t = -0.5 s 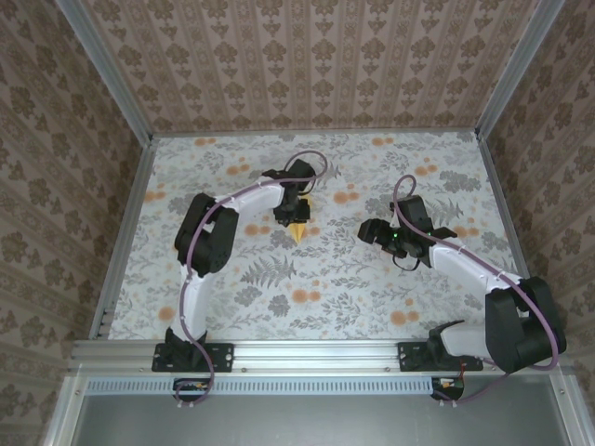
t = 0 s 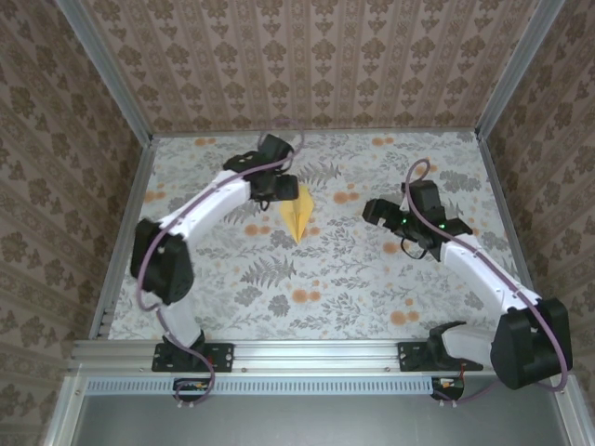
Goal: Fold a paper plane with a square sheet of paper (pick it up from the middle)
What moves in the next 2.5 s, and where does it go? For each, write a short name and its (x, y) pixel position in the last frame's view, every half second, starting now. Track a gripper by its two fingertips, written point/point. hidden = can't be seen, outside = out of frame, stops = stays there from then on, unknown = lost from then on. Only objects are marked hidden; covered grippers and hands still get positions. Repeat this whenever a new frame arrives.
robot's left gripper: (268, 194)/(290, 193) (169, 226)/(201, 213) (160, 235)/(194, 227) (174, 220)/(206, 216) (178, 214)/(210, 212) unknown
robot's right gripper: (368, 212)/(395, 224) (422, 195)/(456, 209) (417, 211)/(450, 219) (410, 201)/(443, 206) (403, 202)/(436, 205) unknown

